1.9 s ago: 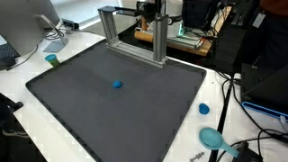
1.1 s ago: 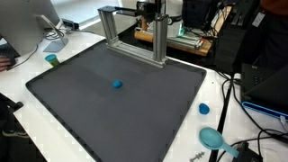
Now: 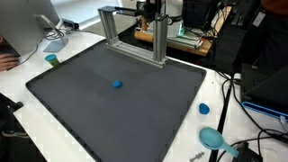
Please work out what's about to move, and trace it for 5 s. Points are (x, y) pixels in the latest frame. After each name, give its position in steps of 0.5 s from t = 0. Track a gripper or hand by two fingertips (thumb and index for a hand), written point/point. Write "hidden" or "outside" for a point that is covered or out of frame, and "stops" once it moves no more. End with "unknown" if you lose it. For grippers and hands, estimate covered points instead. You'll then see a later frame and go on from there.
wooden roller with black grip: (144, 25) (144, 25) (144, 25) (144, 25) (144, 25) (144, 25) (144, 25) (140, 26) (129, 28) (109, 38) (110, 46)
human hand on the left: (0, 44)/(3, 40) (2, 45)/(6, 42) (4, 47)/(9, 44) (4, 47)/(9, 44) (4, 47)/(9, 44) (4, 47)/(9, 44) (4, 47)/(9, 44) (1, 45)/(7, 42) (0, 44)/(3, 40) stops
gripper: outside/(147, 2) (134, 2)/(147, 5) (134, 2)/(148, 5) (136, 4)/(150, 7) (138, 7)/(149, 9) (139, 7)/(150, 9) (139, 8)/(148, 9) (137, 8)/(145, 9) (125, 7)/(133, 9) (103, 15)/(110, 18) (103, 25)/(110, 28)

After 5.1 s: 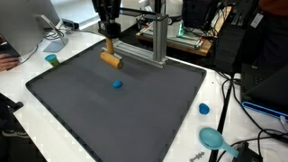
wooden roller with black grip: (110, 47) (116, 60) (116, 66) (115, 68) (113, 70) (114, 71) stops
gripper: (104, 27)/(111, 30) (111, 43)/(118, 46) (111, 50)/(117, 53) (109, 52)/(115, 56) (108, 54)/(114, 58) (110, 55)/(115, 59) stops

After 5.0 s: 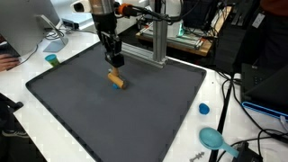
wooden roller with black grip: (115, 72) (116, 71) (116, 72) (116, 72) (114, 73) (113, 74) (112, 75) (108, 74) (103, 73) (101, 72) (104, 72)
blue play dough: (117, 85) (117, 85) (117, 85) (117, 85) (116, 86) (115, 86) (114, 86) (111, 84) (106, 81) stops
human hand on the left: outside outside outside (0, 43)/(2, 40) (0, 45)/(4, 42) (3, 45)/(5, 40) (2, 45)/(5, 41) (2, 47)/(7, 43) (3, 51)/(8, 46) (4, 53)/(10, 47) (5, 53)/(11, 48)
gripper: (111, 56)/(116, 60) (112, 56)/(117, 60) (112, 56)/(118, 60) (110, 58)/(116, 62) (109, 58)/(114, 62) (108, 58)/(112, 63) (108, 58)/(111, 63) (106, 57)/(108, 63) (104, 57)/(106, 63) (94, 53)/(97, 60) (98, 55)/(102, 60)

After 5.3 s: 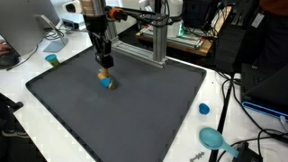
wooden roller with black grip: (105, 72) (108, 71) (108, 66) (108, 72) (106, 73) (105, 72) (107, 71) (104, 70) (110, 65) (114, 59) (116, 53)
blue play dough: (106, 82) hidden (113, 83) (113, 86) (110, 86) (109, 83) (110, 83) stops
gripper: (101, 57)/(106, 61) (103, 56)/(108, 58) (102, 49)/(108, 51) (107, 60)/(113, 63) (97, 56)/(102, 61) (99, 57)/(105, 61) (99, 57)/(105, 59) (99, 54)/(104, 57) (100, 49)/(108, 52) (111, 44)/(121, 44) (109, 42)/(119, 42)

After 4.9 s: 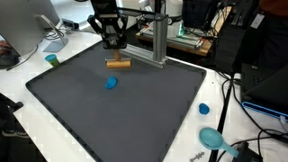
wooden roller with black grip: (117, 54) (111, 52) (104, 50) (97, 51) (93, 58) (102, 66) (107, 69) (105, 69) (104, 71) (104, 72) (105, 73)
human hand on the right: outside outside outside outside (4, 54)/(10, 57) (8, 55)/(16, 59) stops
gripper: (108, 41)/(119, 41) (104, 40)/(116, 39) (94, 33)/(104, 29) (90, 36)/(100, 31) (85, 45)/(94, 41) (96, 55)/(103, 49) (102, 58)/(108, 52) (99, 55)/(105, 50) (95, 60)/(102, 55) (98, 63)/(104, 57) (99, 63)/(105, 58)

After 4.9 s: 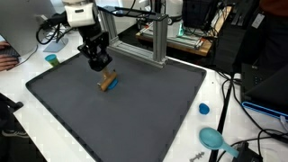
wooden roller with black grip: (105, 72) (106, 73) (107, 73) (116, 75) (111, 73) (107, 71) (104, 70) (105, 70) (105, 71) (103, 70) (101, 68)
human hand on the right: (9, 55)/(17, 58) (9, 55)/(17, 58) (9, 55)/(17, 58) (9, 55)/(17, 58) (9, 55)/(17, 58) (9, 55)/(17, 58) (9, 55)/(17, 58) outside outside (3, 104)/(8, 107) outside
gripper: (99, 63)/(105, 58) (98, 63)/(104, 57) (98, 63)/(105, 57) (107, 65)/(113, 59) (93, 41)/(102, 36) (95, 52)/(104, 47) (98, 61)/(106, 57) (98, 62)/(106, 57) (96, 61)/(105, 57) (95, 60)/(104, 57) (93, 59)/(102, 56)

